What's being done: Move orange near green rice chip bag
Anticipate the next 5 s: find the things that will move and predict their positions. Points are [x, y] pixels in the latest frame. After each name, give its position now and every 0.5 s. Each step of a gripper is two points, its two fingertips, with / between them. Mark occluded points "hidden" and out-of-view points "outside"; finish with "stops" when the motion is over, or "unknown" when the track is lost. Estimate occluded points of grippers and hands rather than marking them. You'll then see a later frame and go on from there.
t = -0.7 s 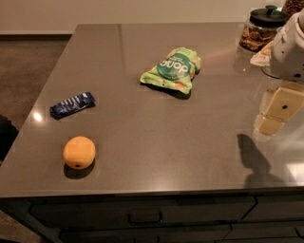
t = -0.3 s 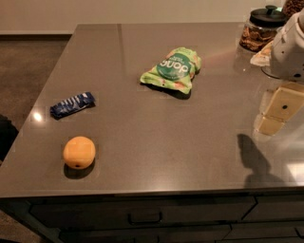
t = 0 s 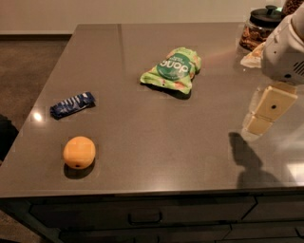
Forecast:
robot gripper: [247, 138]/[241, 63] [221, 136]/[221, 69] [206, 138]/[207, 74] [195, 141]/[196, 78] [171, 145]/[173, 82] [141, 152]/[147, 86] [114, 163]/[127, 94] [91, 173]/[109, 101] [75, 178]/[94, 107] [61, 180]/[81, 113] [59, 170]/[74, 124]

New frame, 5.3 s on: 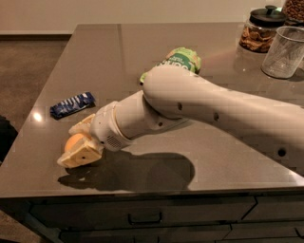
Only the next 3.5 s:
orange: [80, 149] [108, 133] [136, 116] [160, 103] [176, 97] [188, 95] [189, 97] [190, 98]
robot gripper: [60, 162]/[70, 131] [89, 141]/[100, 116] [119, 120]/[130, 101] [144, 103]/[155, 89] [161, 97]/[168, 86] [173, 93]/[177, 84] [175, 95]/[177, 85] [175, 96]/[177, 86]

